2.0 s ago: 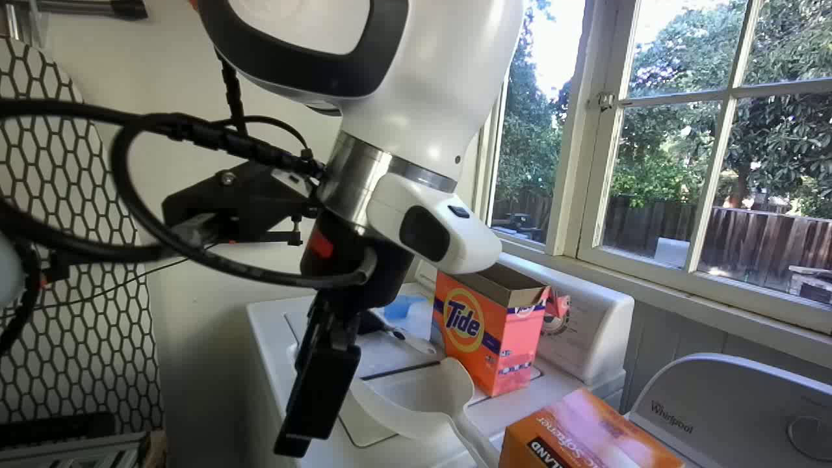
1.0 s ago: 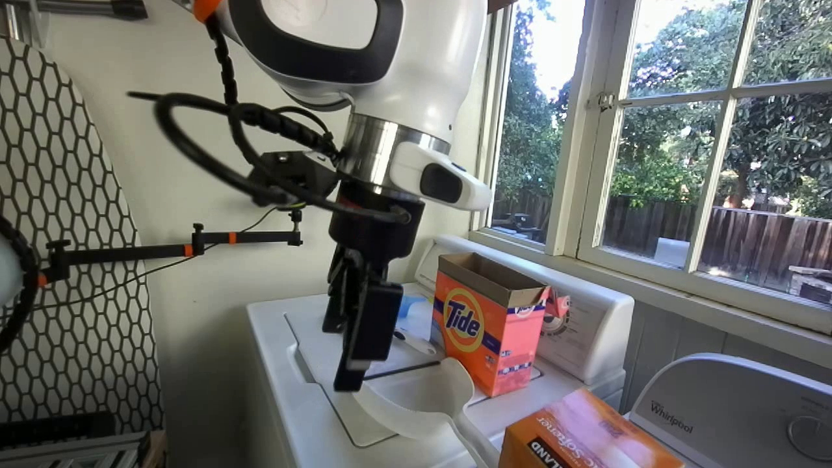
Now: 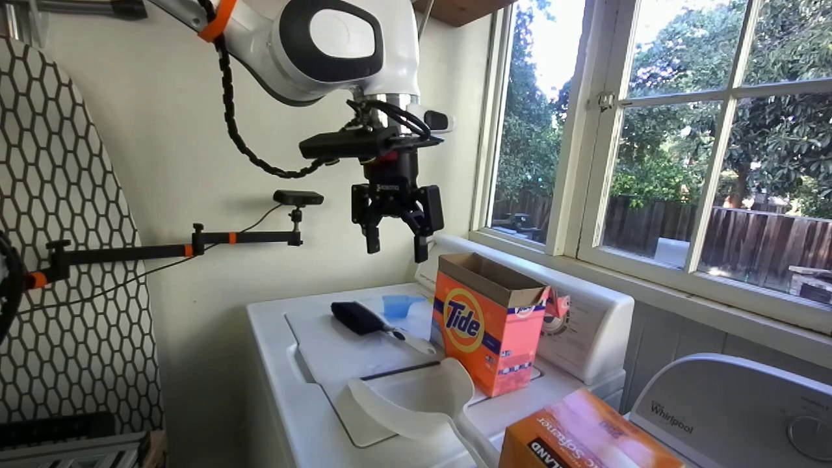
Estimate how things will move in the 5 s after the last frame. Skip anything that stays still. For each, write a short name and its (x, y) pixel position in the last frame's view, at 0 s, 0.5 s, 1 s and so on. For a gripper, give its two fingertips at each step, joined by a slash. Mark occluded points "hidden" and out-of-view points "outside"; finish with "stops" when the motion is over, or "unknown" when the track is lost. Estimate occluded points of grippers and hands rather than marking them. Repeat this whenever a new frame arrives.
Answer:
gripper: (421, 262)/(376, 255) (424, 262)/(381, 253) (443, 242)/(404, 238) (458, 254)/(424, 246) (468, 254)/(435, 246) (475, 267)/(453, 257) (480, 265)/(462, 251) (480, 264)/(462, 251) (480, 265)/(463, 250) (489, 275)/(472, 259) (497, 282)/(481, 265)

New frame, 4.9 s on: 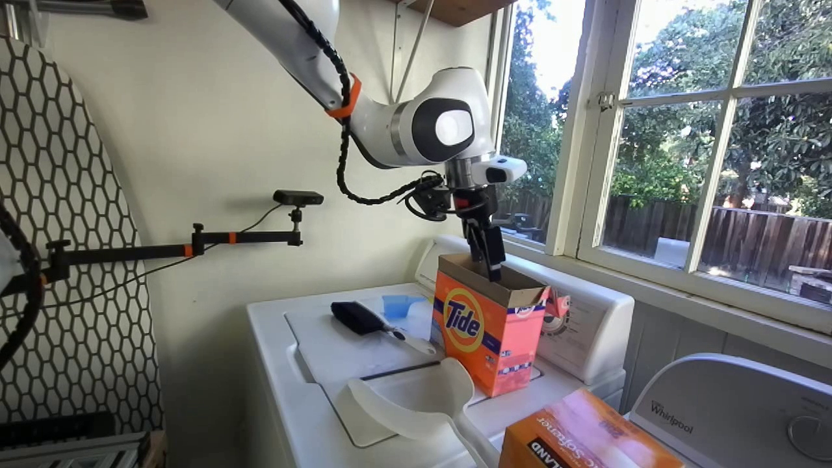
orange Tide detergent box: (487, 322) (487, 322) (486, 322) (478, 318) (489, 322) (524, 333) (578, 353) (635, 381) (685, 407) (692, 413) (692, 413)
gripper: (496, 281)/(479, 264) (502, 289)/(487, 271) (494, 304)/(484, 287) (501, 309)/(499, 302) (522, 308)/(522, 307) (549, 317)/(549, 316) (607, 330)/(607, 329) (660, 357)/(661, 356) (708, 375)/(717, 364) (647, 290)/(662, 263) (523, 255)/(530, 232)

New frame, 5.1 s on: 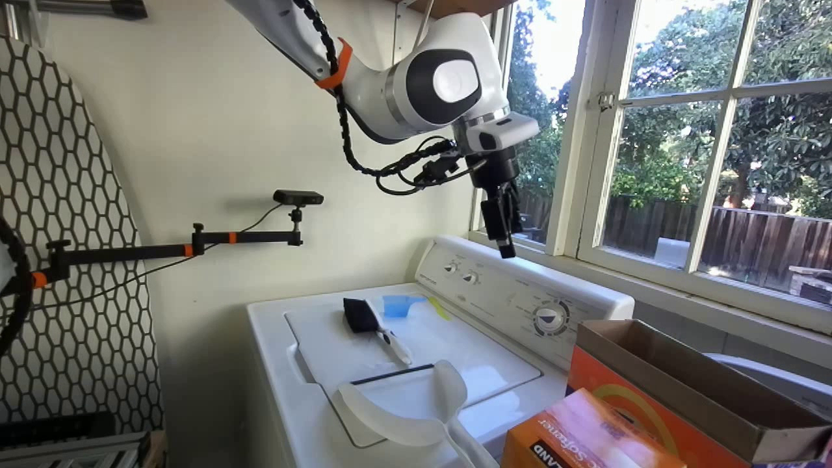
white hand brush with black bristles: (374, 328) (374, 328) (374, 328) (374, 328) (374, 328) (374, 328) (374, 328) (374, 328) (374, 328) (378, 325) (391, 319)
gripper: (511, 258)/(517, 235) (448, 281)/(453, 257) (423, 294)/(427, 272) (420, 296)/(436, 276) (395, 307)/(420, 292) (390, 326)/(415, 311) (386, 344)/(411, 329) (384, 345)/(408, 330) (386, 351)/(407, 338) (397, 350)/(405, 345) (415, 337)/(422, 332)

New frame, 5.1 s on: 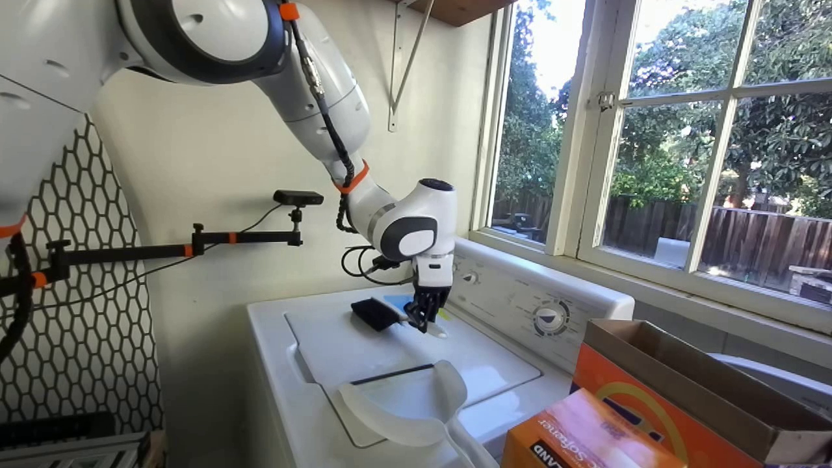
white hand brush with black bristles: (394, 317) (403, 317) (412, 317) (421, 321) (430, 327) (439, 333) (447, 327) (445, 314) (437, 312) (435, 320) (440, 322)
gripper: (422, 332)/(429, 326) (439, 319)/(444, 312) (451, 316)/(454, 307) (458, 314)/(459, 305) (465, 319)/(464, 309) (483, 318)/(480, 309) (496, 298)/(492, 290) (479, 279)/(476, 271) (465, 279)/(462, 271) (470, 291)/(467, 283) (485, 288)/(482, 281)

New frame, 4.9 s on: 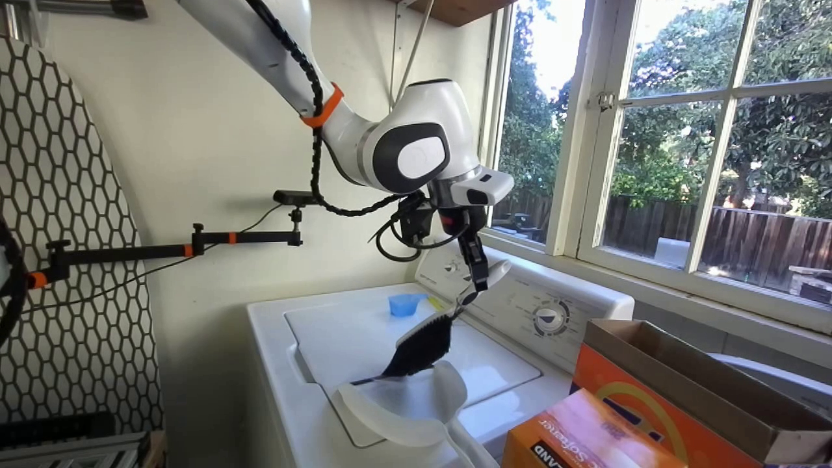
white hand brush with black bristles: (439, 325) (444, 313) (448, 302) (444, 292) (433, 287) (412, 298) (408, 302) (420, 347) (434, 390) stops
gripper: (482, 290)/(478, 283) (487, 273)/(483, 265) (478, 251)/(474, 243) (455, 250)/(452, 242) (438, 248)/(435, 240) (417, 262)/(414, 253) (408, 272)/(405, 263) (415, 282)/(413, 273) (416, 281)/(414, 272) (421, 281)/(422, 258) (418, 294)/(423, 264)

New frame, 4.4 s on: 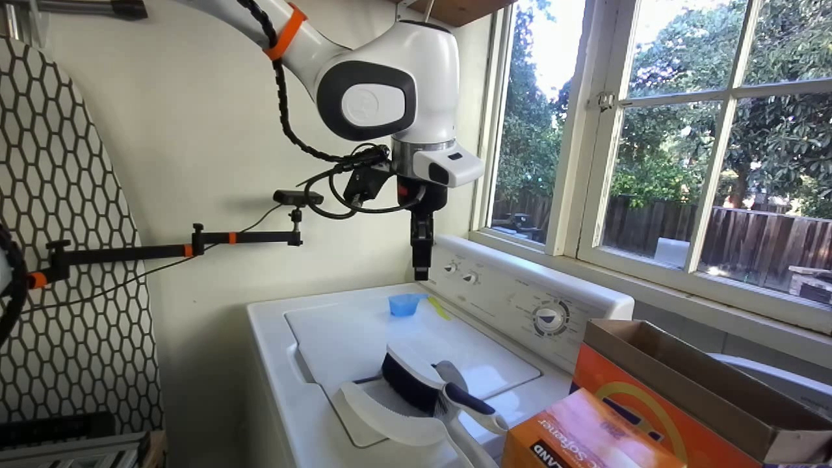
white hand brush with black bristles: (434, 390) (434, 390) (434, 390) (434, 390) (434, 390) (434, 390) (434, 390) (434, 390) (438, 385) (439, 379) (446, 348)
gripper: (422, 280)/(421, 260) (419, 288)/(422, 259) (419, 311)/(429, 283) (419, 316)/(432, 289) (408, 339)/(426, 314) (396, 354)/(416, 330) (403, 368)/(423, 343) (409, 381)/(430, 357) (417, 384)/(429, 371) (421, 380)/(431, 369) (427, 353)/(437, 341)

